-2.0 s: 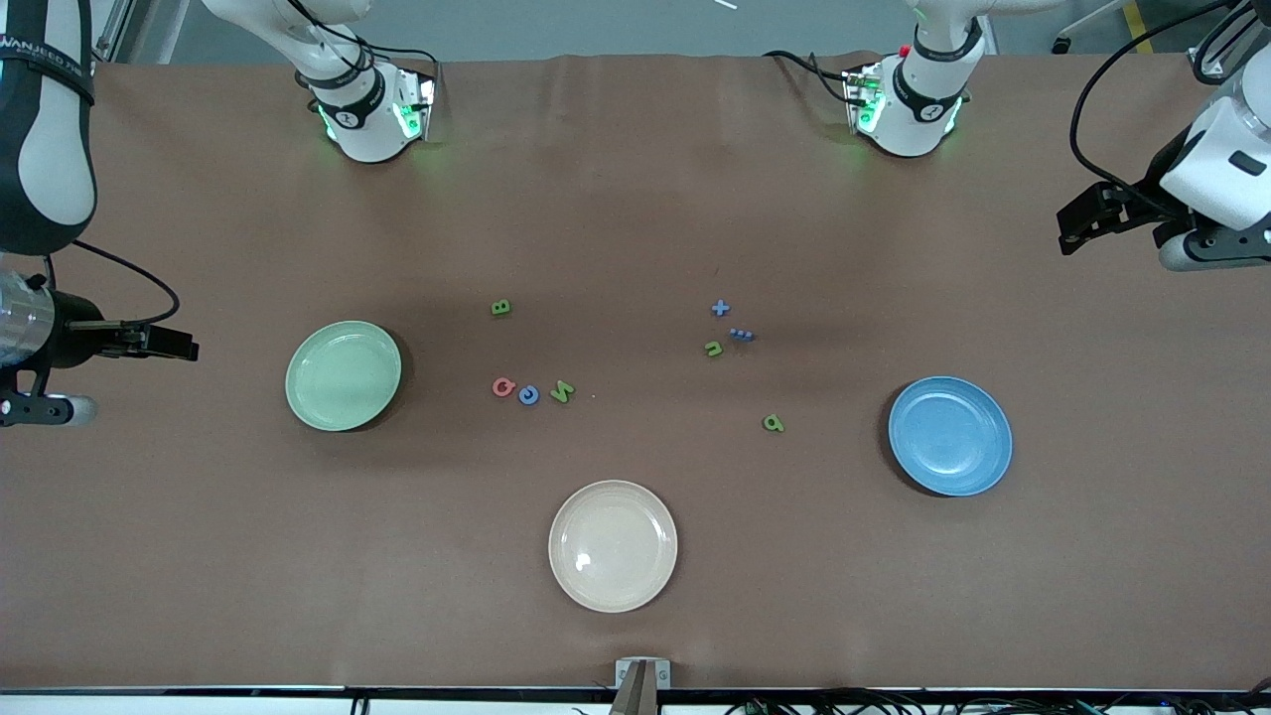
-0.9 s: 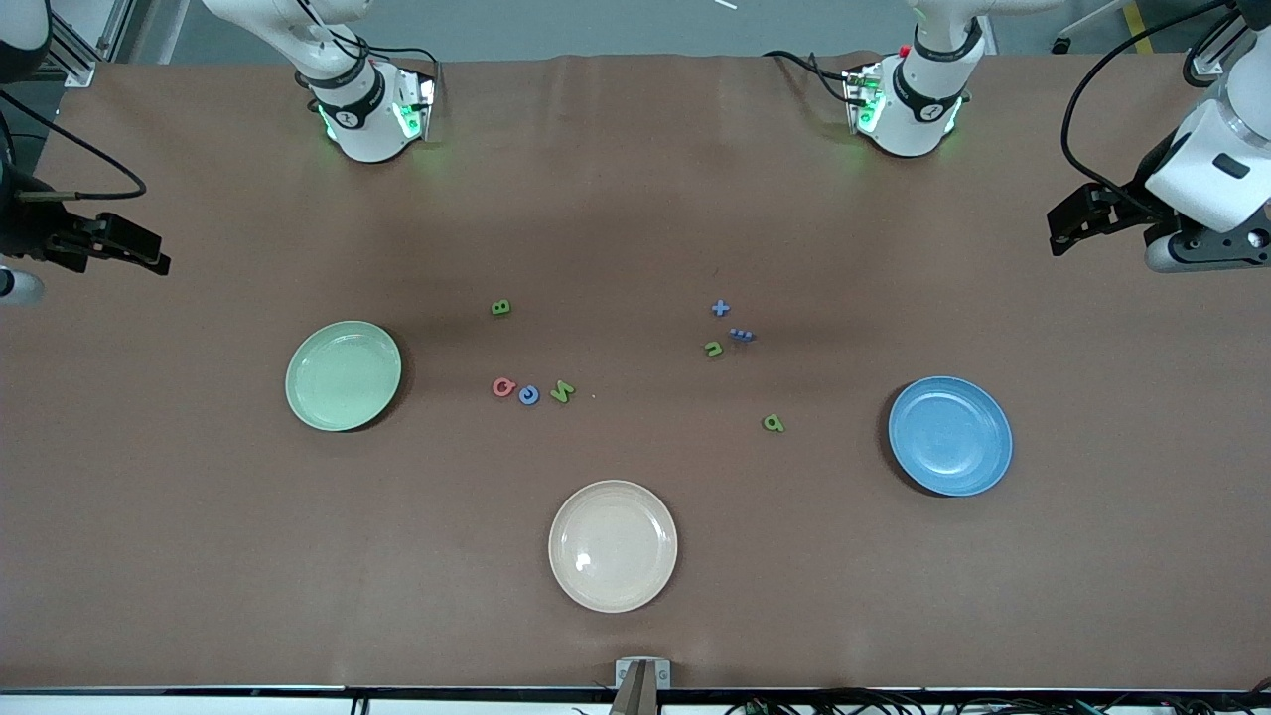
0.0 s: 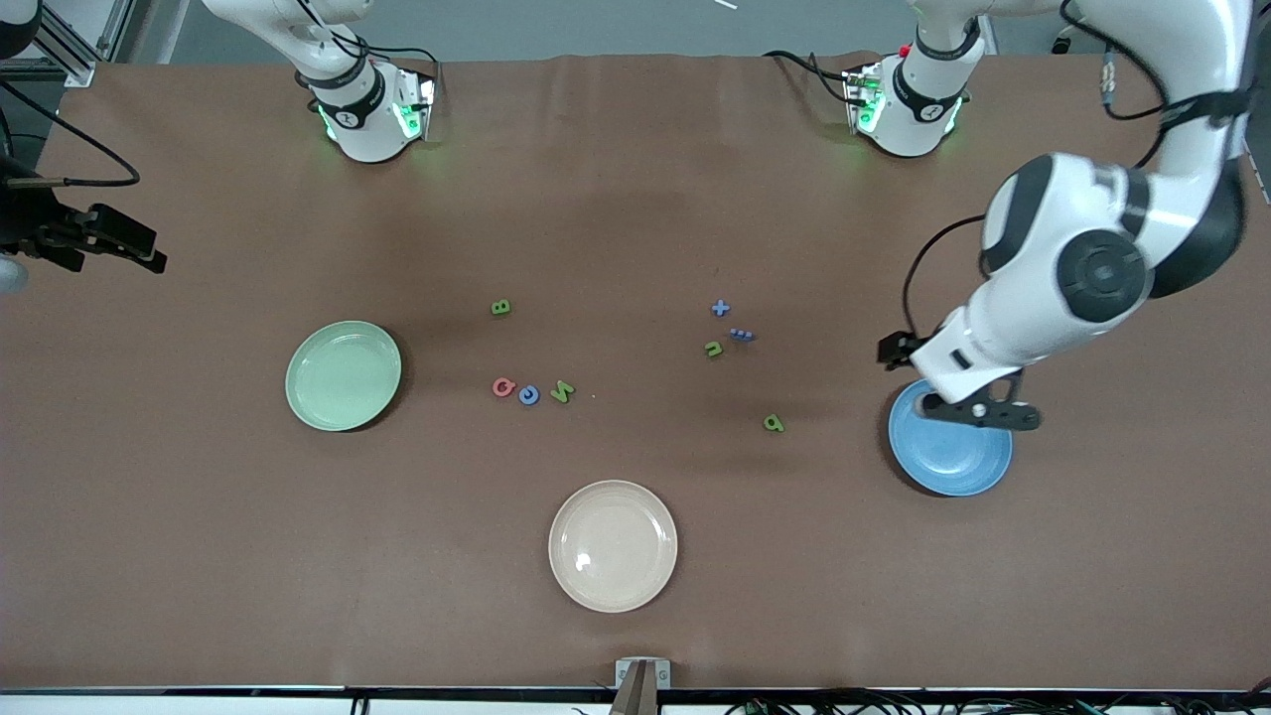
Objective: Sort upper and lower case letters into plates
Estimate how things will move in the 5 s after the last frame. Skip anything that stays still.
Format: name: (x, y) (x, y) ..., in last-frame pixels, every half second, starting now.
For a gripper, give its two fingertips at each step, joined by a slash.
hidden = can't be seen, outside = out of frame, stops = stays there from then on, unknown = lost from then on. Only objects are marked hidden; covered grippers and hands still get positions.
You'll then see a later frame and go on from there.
robot's left gripper: (895, 363)/(962, 371) (799, 393)/(850, 391) (768, 425)/(805, 424) (753, 428)/(788, 426) (758, 429)/(789, 426) (783, 436)/(788, 436) (837, 446)/(838, 446) (811, 434)/(820, 433) (768, 419)/(798, 413) (755, 418)/(785, 412) (760, 418)/(780, 414)
robot's right gripper: (87, 266)/(163, 267) (89, 269)/(165, 267) (89, 268)/(165, 266) (78, 273)/(155, 272) (86, 306)/(161, 304) (139, 354)/(207, 353) (201, 375)/(261, 380) (299, 394)/(352, 407) (363, 390)/(412, 408) (412, 384)/(458, 405) (440, 386)/(483, 408)

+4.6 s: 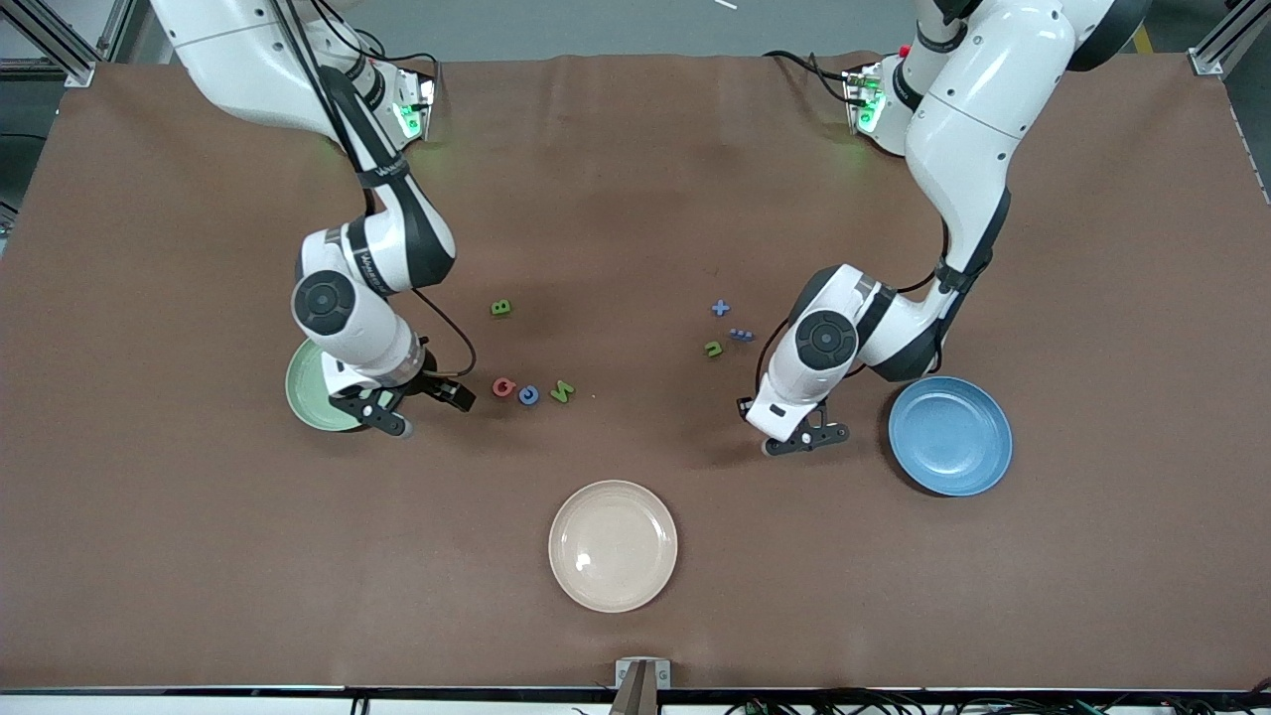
robot's left gripper: (756, 418)/(784, 412) (762, 420)/(782, 416) (830, 439)/(852, 436) (890, 439)/(913, 438) (947, 436)/(970, 435) (936, 434)/(967, 433) (899, 427)/(954, 427) (812, 394)/(865, 390) (762, 361)/(804, 358) (734, 338)/(773, 341) (731, 335)/(766, 339)
robot's right gripper: (421, 385)/(466, 405) (444, 386)/(487, 409) (461, 384)/(502, 409) (483, 369)/(523, 393) (488, 372)/(518, 392) (489, 378)/(507, 390) (382, 388)/(403, 397) (335, 377)/(357, 384) (340, 364)/(363, 372) (328, 367)/(376, 382) (398, 362)/(446, 379)

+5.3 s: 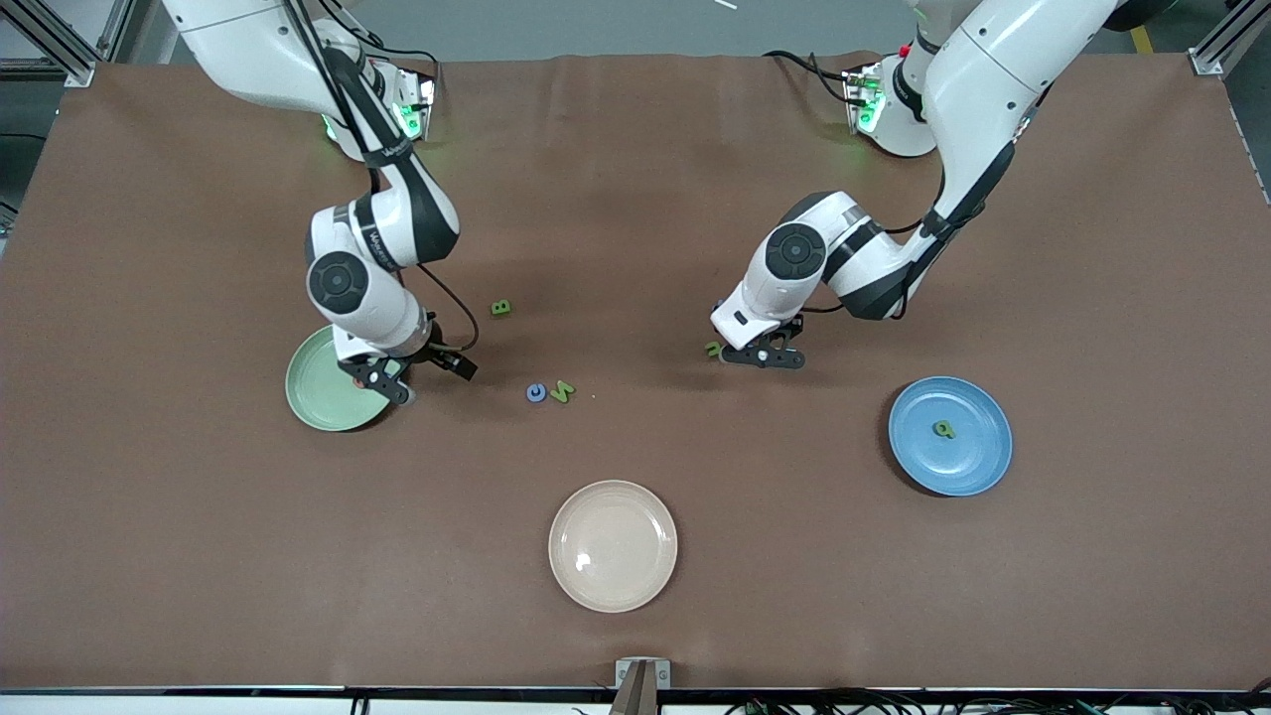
robot's left gripper: (730, 335)/(765, 338) (724, 331)/(759, 334) (723, 329)/(757, 333) (725, 329)/(754, 332) (724, 332)/(753, 336) (726, 333)/(750, 336) (734, 349)/(756, 351) (819, 397)/(842, 399) (926, 420)/(950, 424) (923, 419)/(967, 427) (839, 405)/(894, 407)
robot's right gripper: (426, 346)/(467, 371) (473, 314)/(499, 352) (485, 302)/(503, 338) (500, 300)/(513, 327) (501, 304)/(510, 322) (505, 310)/(508, 316) (506, 312)/(507, 315) (500, 303)/(511, 326) (493, 292)/(510, 321) (493, 286)/(512, 314) (496, 288)/(510, 309)

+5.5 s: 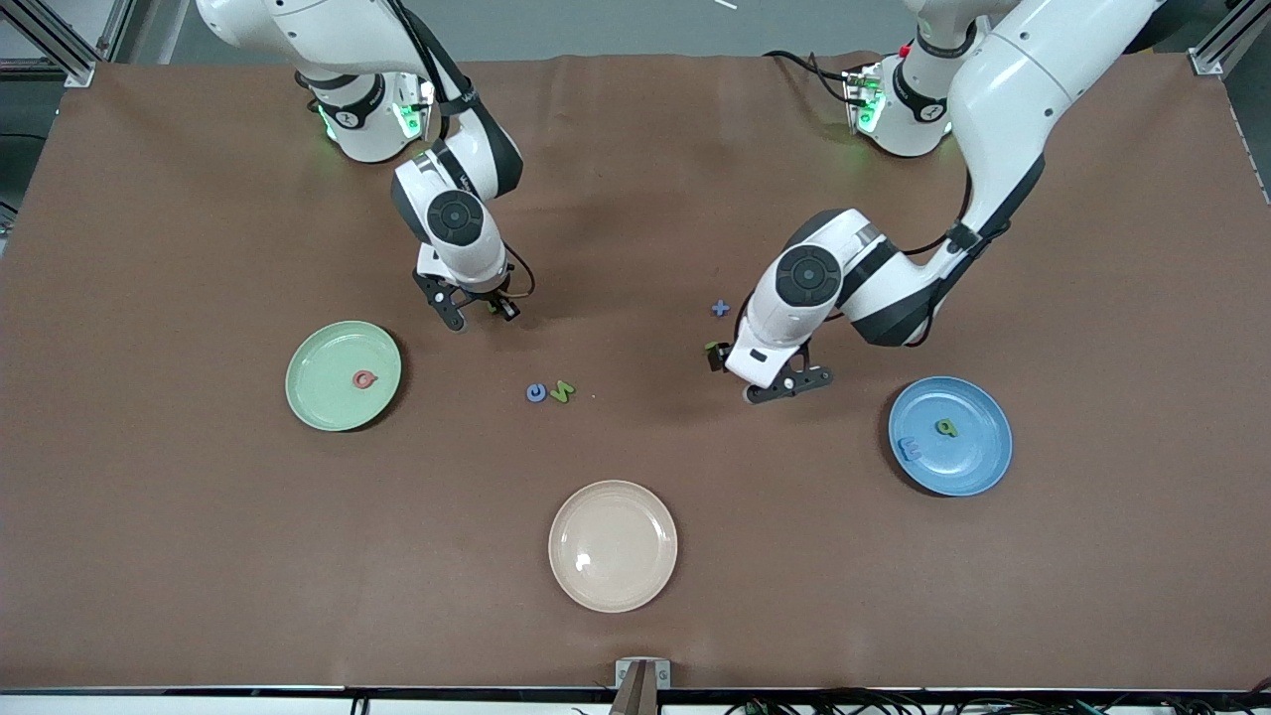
robot's left gripper: (726, 367)/(775, 355) (699, 360)/(736, 339) (702, 360)/(732, 342) (704, 355)/(729, 340) (705, 354)/(723, 343) (723, 377)/(735, 369) (812, 404)/(827, 399) (912, 423)/(928, 419) (920, 422)/(951, 416) (887, 403)/(945, 396) (805, 366)/(857, 350)
robot's right gripper: (496, 296)/(504, 307) (452, 309)/(462, 319) (340, 334)/(352, 343) (338, 347)/(349, 355) (343, 344)/(360, 356) (337, 348)/(384, 372) (447, 361)/(491, 386) (485, 378)/(521, 410) (508, 376)/(537, 410) (515, 385)/(538, 415) (529, 380)/(549, 408)

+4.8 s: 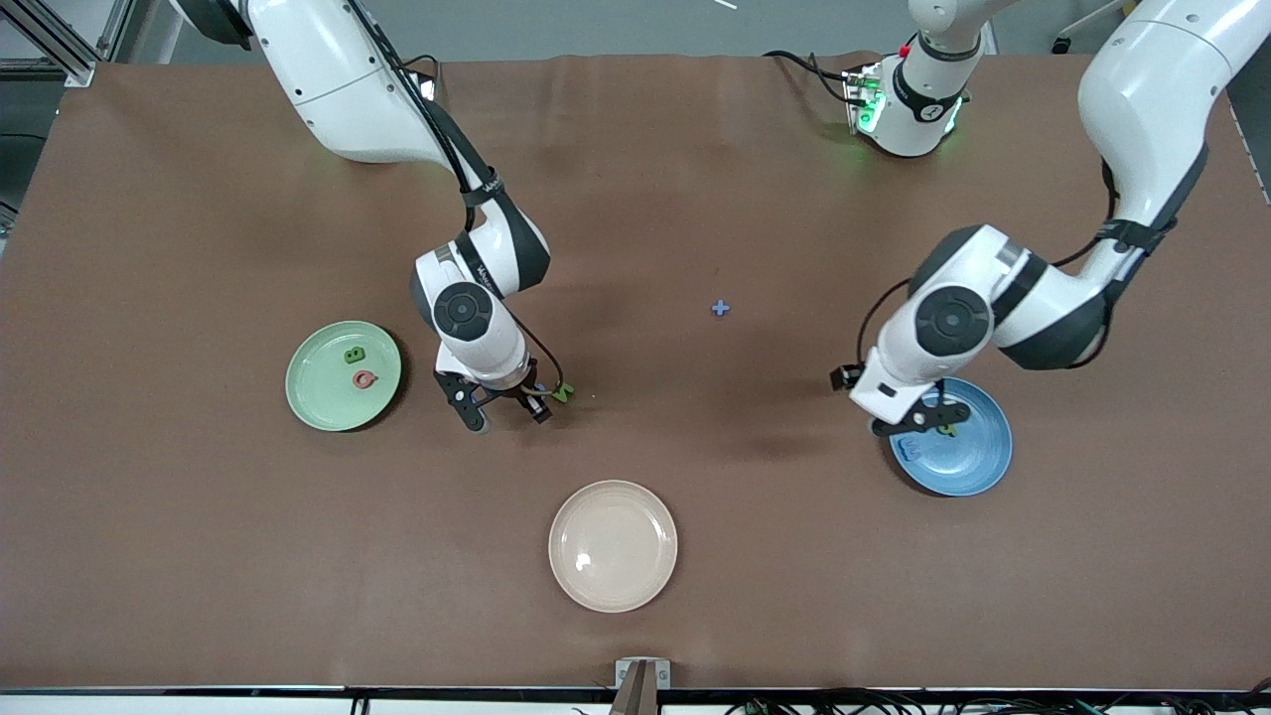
blue letter G: (536, 393) (536, 393) (536, 393) hidden hidden hidden hidden hidden hidden (330, 385) (330, 385)
blue letter x: (721, 308) (721, 308) (721, 308) hidden hidden hidden hidden hidden hidden hidden (945, 455)
robot's left gripper: (847, 383)/(903, 371) (772, 352)/(819, 333) (731, 331)/(771, 306) (715, 326)/(747, 299) (711, 320)/(738, 296) (711, 320)/(731, 302) (717, 324)/(727, 315) (775, 383)/(787, 374) (865, 417)/(879, 410) (934, 427)/(949, 422) (940, 439)/(985, 424)
robot's right gripper: (523, 384)/(543, 412) (529, 379)/(549, 407) (533, 386)/(543, 401) (498, 380)/(510, 393) (393, 376)/(409, 388) (341, 378)/(357, 386) (320, 376)/(337, 383) (335, 369)/(378, 390) (453, 361)/(491, 394) (536, 375)/(562, 399) (546, 380)/(565, 397)

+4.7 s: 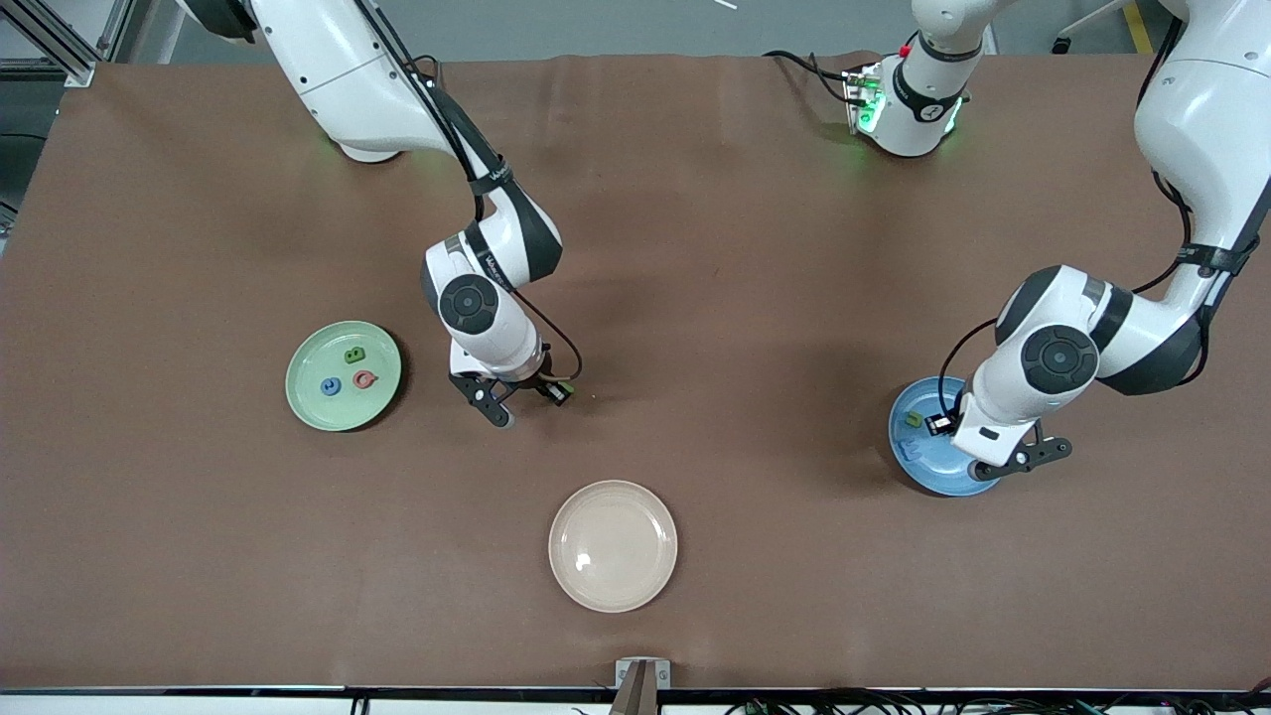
robot's left gripper: (945, 429)/(966, 423) (937, 438)/(992, 418) (973, 414)/(1036, 388) (1008, 385)/(1082, 361) (1016, 340)/(1098, 316) (997, 323)/(1078, 302) (987, 318)/(1069, 298) (965, 311)/(1047, 294) (1007, 298)/(1087, 283) (1056, 291)/(1134, 274) (1024, 231)/(1102, 218)
robot's right gripper: (541, 379)/(561, 398) (551, 379)/(570, 396) (553, 379)/(573, 395) (554, 379)/(570, 392) (527, 386)/(542, 398) (409, 387)/(427, 396) (324, 381)/(342, 387) (306, 380)/(324, 385) (312, 380)/(329, 384) (298, 377)/(339, 388) (267, 374)/(319, 386)

